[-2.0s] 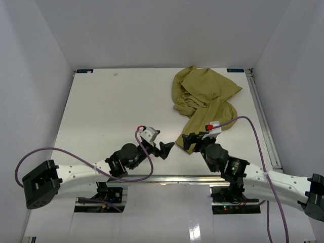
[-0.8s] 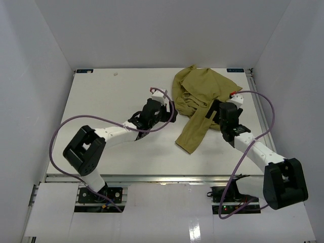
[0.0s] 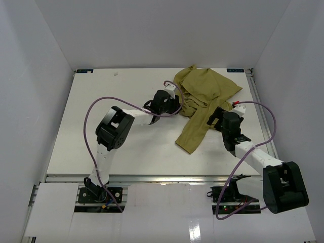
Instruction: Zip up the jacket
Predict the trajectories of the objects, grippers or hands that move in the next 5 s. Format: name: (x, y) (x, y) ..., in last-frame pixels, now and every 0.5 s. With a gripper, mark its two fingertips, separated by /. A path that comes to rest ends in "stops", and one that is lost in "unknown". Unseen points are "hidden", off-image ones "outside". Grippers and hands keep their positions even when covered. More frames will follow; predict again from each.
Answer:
olive green jacket: (204, 101) (199, 104) (185, 115) (182, 116) (182, 115) (182, 115) (182, 116) (179, 117) (163, 122) (166, 126) (166, 124)
robot's left gripper: (176, 106)/(181, 108) (160, 120)/(160, 120) (144, 133)/(144, 133) (141, 135)/(141, 135) (136, 135)/(148, 134) (144, 102)/(154, 100) (152, 107)/(160, 106) (149, 101)/(149, 101) (131, 89)/(131, 89) (127, 89)/(127, 89) (125, 82)/(126, 82)
robot's right gripper: (211, 116)/(225, 123) (207, 120)/(220, 126) (205, 120)/(217, 125) (220, 103)/(220, 103) (208, 92)/(216, 95) (177, 98)/(187, 97) (168, 103)/(178, 101) (184, 98)/(184, 98) (207, 115)/(207, 115) (219, 112)/(219, 112) (219, 114)/(220, 114)

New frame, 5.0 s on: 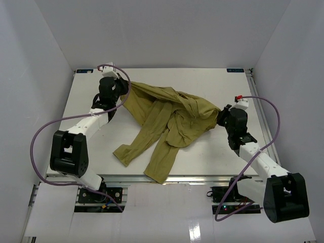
robot's left gripper: (125, 81)/(126, 81) (137, 89)/(145, 89) (169, 111)/(176, 112) (161, 109)/(161, 109) (154, 111)/(154, 111) (167, 114)/(168, 114) (173, 112)/(176, 113) (179, 113)/(183, 115) (182, 118)/(186, 119) (186, 119)/(186, 119) (185, 119)/(185, 119)
robot's right gripper: (219, 113)/(220, 113) (218, 116)/(224, 118) (207, 116)/(213, 117) (191, 122)/(199, 121) (190, 119)/(197, 118) (194, 118)/(200, 117) (196, 116)/(196, 116) (189, 121)/(189, 121) (183, 122)/(184, 122) (180, 126)/(186, 124) (188, 126)/(193, 124)

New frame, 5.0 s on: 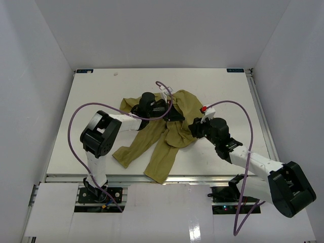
robot's left gripper: (185, 118)/(185, 118) (185, 118)/(185, 118) (186, 115)/(186, 115) (185, 118)/(185, 118) (185, 120)/(185, 120) (182, 120)/(183, 122) (179, 124)/(181, 127) (181, 122)/(182, 124) (181, 124)/(182, 126) (183, 125)/(183, 125) (181, 127)/(181, 127)
robot's right gripper: (188, 126)/(193, 124) (182, 129)/(186, 125) (185, 123)/(190, 120) (187, 122)/(193, 119) (185, 123)/(187, 121) (184, 124)/(184, 124) (183, 123)/(183, 123) (182, 124)/(182, 124) (182, 124)/(182, 124) (183, 121)/(187, 119) (184, 129)/(188, 123)

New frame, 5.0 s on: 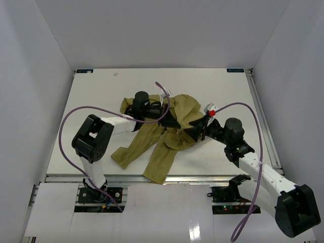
robot's left gripper: (181, 127)/(181, 127) (181, 128)/(181, 128) (181, 127)/(181, 127) (180, 128)/(180, 128) (180, 129)/(180, 129) (180, 129)/(180, 129) (180, 130)/(180, 130) (180, 130)/(180, 130) (180, 130)/(180, 130) (169, 119)/(169, 119) (167, 113)/(172, 115)
robot's right gripper: (184, 129)/(188, 123) (181, 134)/(184, 130) (179, 134)/(182, 129) (179, 133)/(182, 127) (178, 134)/(180, 129) (177, 133)/(178, 129) (176, 134)/(177, 130) (176, 135)/(177, 131) (176, 134)/(176, 134) (180, 129)/(180, 129) (195, 125)/(195, 125)

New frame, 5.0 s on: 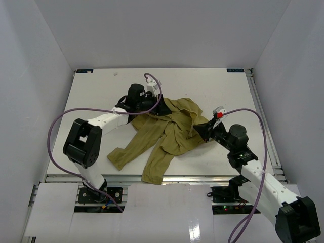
robot's left gripper: (166, 110)/(171, 112) (167, 124)/(169, 124) (157, 114)/(164, 114) (161, 114)/(168, 114) (165, 114)/(168, 114) (161, 109)/(161, 109) (152, 108)/(152, 108) (148, 105)/(148, 105) (146, 115)/(153, 116) (155, 125)/(158, 125) (156, 126)/(159, 126)

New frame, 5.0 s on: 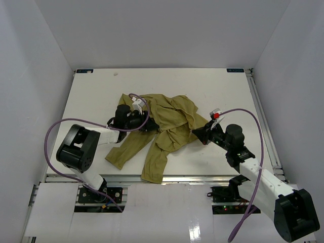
olive green jacket: (159, 130) (159, 130) (159, 130) (159, 130) (159, 130) (158, 131) (157, 132) (156, 135) stops
robot's left gripper: (156, 126)/(159, 126) (157, 128)/(160, 128) (159, 128)/(162, 129) (161, 125)/(161, 125) (162, 124)/(162, 124) (169, 129)/(169, 129) (168, 131)/(168, 131) stops
robot's right gripper: (192, 130)/(192, 130) (192, 130)/(192, 130) (192, 130)/(192, 130) (192, 130)/(192, 130) (189, 131)/(189, 131) (176, 131)/(176, 131) (174, 133)/(174, 133) (172, 137)/(172, 137) stops

